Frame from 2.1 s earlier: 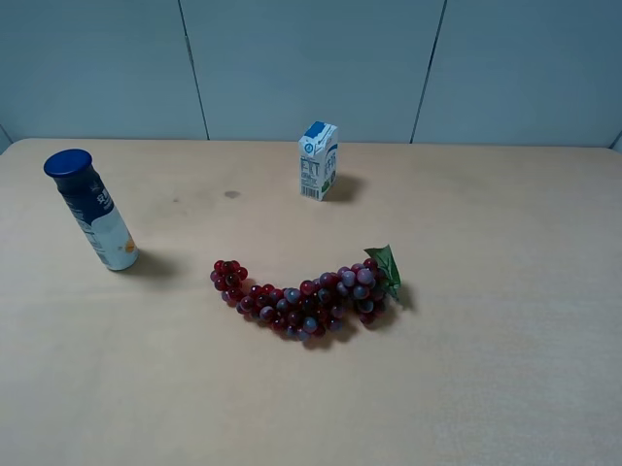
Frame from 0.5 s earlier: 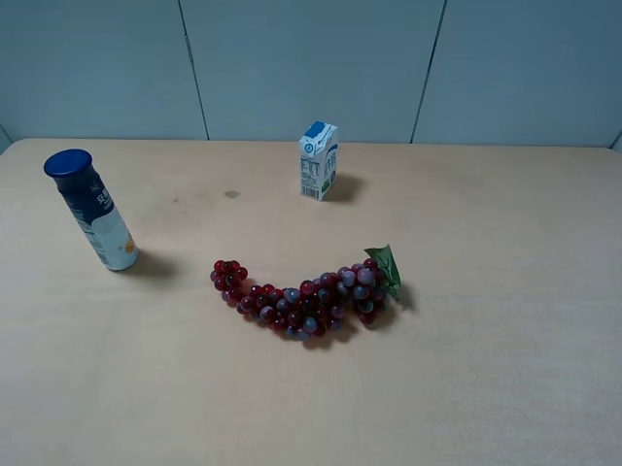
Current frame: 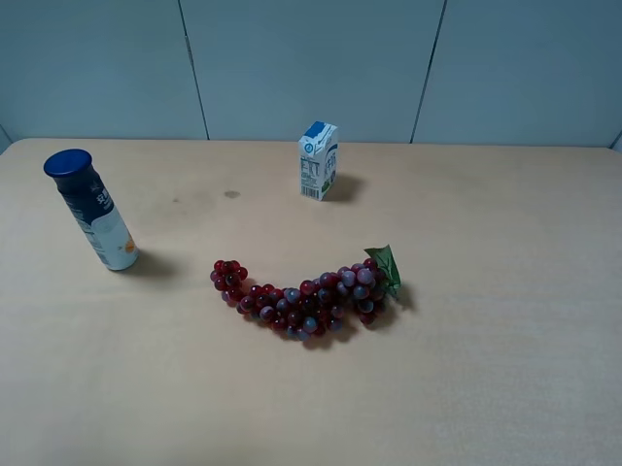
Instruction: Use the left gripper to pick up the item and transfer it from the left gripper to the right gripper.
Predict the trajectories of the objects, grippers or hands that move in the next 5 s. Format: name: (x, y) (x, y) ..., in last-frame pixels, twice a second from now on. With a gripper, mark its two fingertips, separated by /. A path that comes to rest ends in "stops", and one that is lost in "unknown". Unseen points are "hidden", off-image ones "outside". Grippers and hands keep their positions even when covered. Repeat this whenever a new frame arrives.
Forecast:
blue and white drink bottle: (92, 210) (92, 210) (92, 210) (92, 210) (92, 210) (92, 210) (94, 211) (95, 212) (90, 205) (99, 185) (139, 161)
left gripper: outside outside (30, 162)/(0, 143) (92, 191)/(5, 172) (113, 207)/(29, 189) (122, 220)/(46, 201) (118, 216)/(64, 204) (115, 213)/(75, 206) (109, 205)/(68, 198) (118, 179)/(76, 178) (155, 148)/(115, 158)

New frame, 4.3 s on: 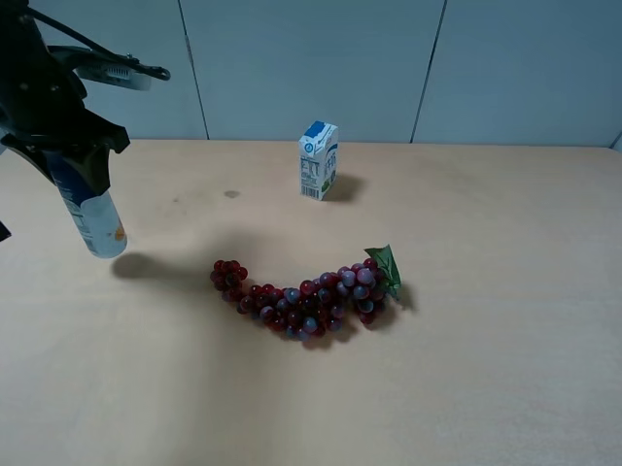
blue and white drink bottle: (82, 195) (122, 171) (162, 147) (212, 145) (249, 163) (275, 186) (279, 193) (280, 195) (280, 195) (281, 192) (283, 185)
left gripper: (102, 193)/(59, 187) (139, 162)/(98, 167) (176, 131)/(137, 147) (224, 121)/(185, 144) (258, 135)/(219, 161) (280, 154)/(241, 185) (283, 159)/(242, 191) (283, 160)/(241, 192) (283, 160)/(241, 192) (285, 157)/(244, 189) (290, 151)/(249, 184)
right gripper: outside outside outside outside outside outside outside (469, 250)/(514, 153) (397, 246)/(448, 154) (313, 239)/(370, 157) (292, 236)/(349, 159)

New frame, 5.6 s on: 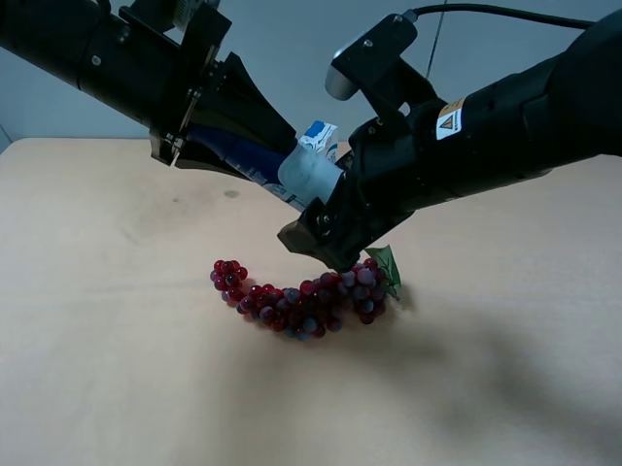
blue and white drink bottle: (286, 181) (286, 180) (287, 180) (290, 177) (295, 173) (297, 170) stops
left gripper: (294, 145)/(254, 181) (294, 145)/(254, 180) (294, 145)/(255, 180) (296, 129)/(252, 175) (299, 109)/(249, 169) (272, 75)/(223, 146) (193, 17)/(158, 93) outside outside outside outside
right gripper: (280, 238)/(336, 163) (285, 231)/(331, 168) (290, 224)/(327, 174) (293, 222)/(326, 175) stops

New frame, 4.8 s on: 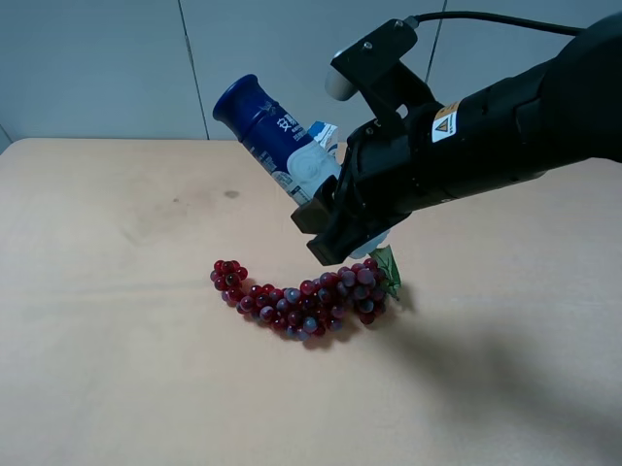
blue and white drink bottle: (300, 166) (300, 166) (300, 166) (301, 166) (310, 173) (366, 158) (423, 143) (488, 145) (479, 180) (465, 205) (455, 218)
right gripper: (294, 219)/(328, 174) (293, 219)/(328, 174) (293, 219)/(328, 174) (293, 220)/(328, 174) (298, 224)/(336, 180) (348, 202)/(387, 166) (399, 181)/(440, 151) (462, 178)/(501, 152) (459, 209)/(493, 188) (450, 232)/(480, 212) (442, 245)/(472, 226)

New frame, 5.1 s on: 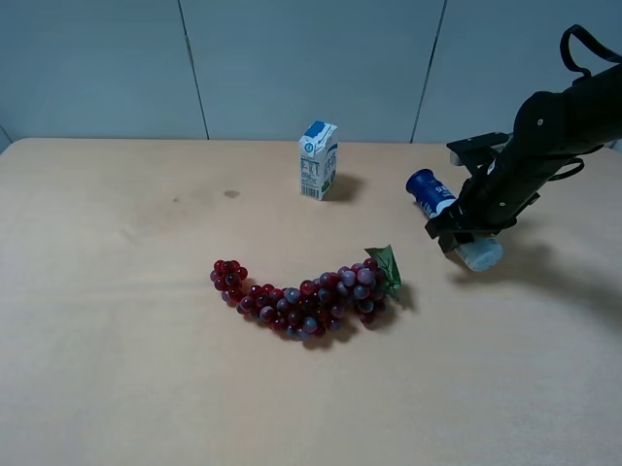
right gripper: (441, 247)/(470, 228) (440, 244)/(469, 225) (432, 243)/(476, 222) (433, 234)/(490, 212) (474, 212)/(535, 189) (537, 185)/(602, 158) outside outside outside outside outside

